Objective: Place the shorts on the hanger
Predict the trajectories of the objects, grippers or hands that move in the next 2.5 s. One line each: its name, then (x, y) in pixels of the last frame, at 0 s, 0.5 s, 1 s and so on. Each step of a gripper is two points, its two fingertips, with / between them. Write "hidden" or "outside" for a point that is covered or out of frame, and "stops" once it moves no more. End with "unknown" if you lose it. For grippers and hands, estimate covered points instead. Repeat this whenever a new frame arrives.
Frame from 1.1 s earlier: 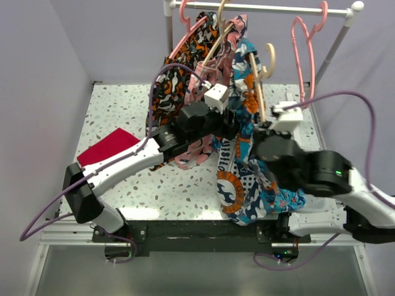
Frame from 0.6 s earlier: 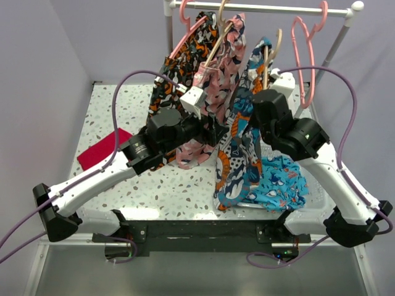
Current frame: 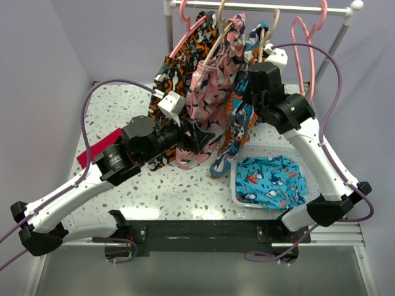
blue and orange patterned shorts: (239, 103) (239, 98) (239, 92) stops
beige wooden hanger: (264, 45) (258, 38) (254, 33) stops
robot's left gripper: (198, 123)/(214, 133) (188, 138)/(203, 148) (187, 140)/(202, 151) (187, 140)/(203, 151) (183, 141)/(202, 152) (178, 147)/(198, 156)
robot's right gripper: (251, 89)/(252, 89) (249, 86)/(250, 86) (245, 78)/(247, 78) (245, 76)/(247, 76) (238, 74)/(257, 77) (249, 107)/(274, 110)

